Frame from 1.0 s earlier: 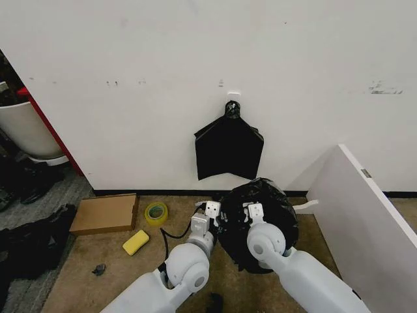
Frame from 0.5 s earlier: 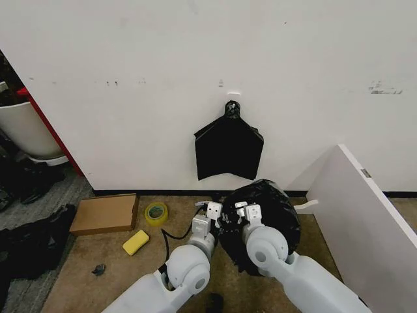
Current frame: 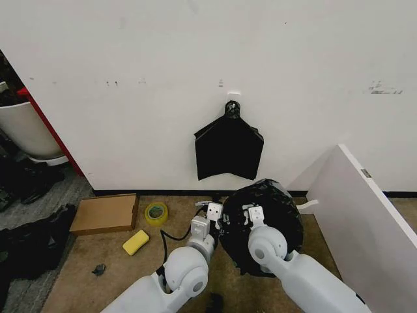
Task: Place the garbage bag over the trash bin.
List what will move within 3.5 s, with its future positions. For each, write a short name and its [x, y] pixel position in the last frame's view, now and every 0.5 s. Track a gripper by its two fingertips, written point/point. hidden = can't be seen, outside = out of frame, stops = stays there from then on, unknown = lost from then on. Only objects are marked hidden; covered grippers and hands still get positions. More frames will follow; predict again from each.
black garbage bag: [261, 228] [265, 228] [252, 223] [238, 219] [227, 219] [223, 223] stops
pale green trash bin: [259, 231] [263, 231] [250, 227] [237, 223] [226, 223] [221, 228] [220, 231] [220, 231]
robot's left gripper: [227, 208]/[227, 208] [231, 208]/[231, 208] [230, 208]/[230, 208] [215, 205]/[215, 205] [194, 217]/[194, 217] [195, 222]/[196, 221] [184, 219]/[196, 217] [172, 212]/[197, 212]
robot's right gripper: [244, 219]/[244, 219] [246, 220]/[246, 220] [246, 221]/[246, 221] [234, 208]/[231, 209] [293, 175]/[274, 175] [317, 192]/[288, 188] [315, 198]/[287, 193] [326, 201]/[296, 196]

